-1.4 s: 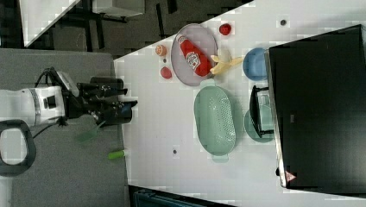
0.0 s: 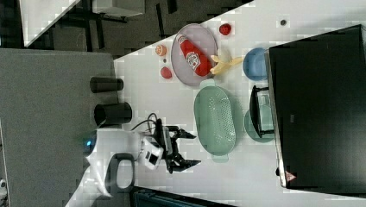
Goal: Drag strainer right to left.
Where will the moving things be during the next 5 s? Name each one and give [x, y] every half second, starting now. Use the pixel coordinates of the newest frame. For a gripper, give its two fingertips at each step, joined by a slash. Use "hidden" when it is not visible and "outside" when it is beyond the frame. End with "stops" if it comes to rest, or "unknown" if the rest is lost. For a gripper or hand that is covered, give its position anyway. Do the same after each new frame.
green oval strainer: [215, 121] [215, 121] [214, 120] [213, 120] [207, 121] [192, 122] [182, 122] [174, 121] [163, 120] [157, 122] [153, 124]
black robot gripper: [196, 137]/[201, 161] [209, 116]/[214, 139] [212, 111]/[216, 133] [210, 112]/[214, 134] [204, 113]/[208, 134] [191, 115]/[194, 135] [181, 114]/[183, 133] [173, 111]/[175, 130] [165, 112]/[166, 131] [159, 114]/[160, 132] [154, 116]/[155, 135]

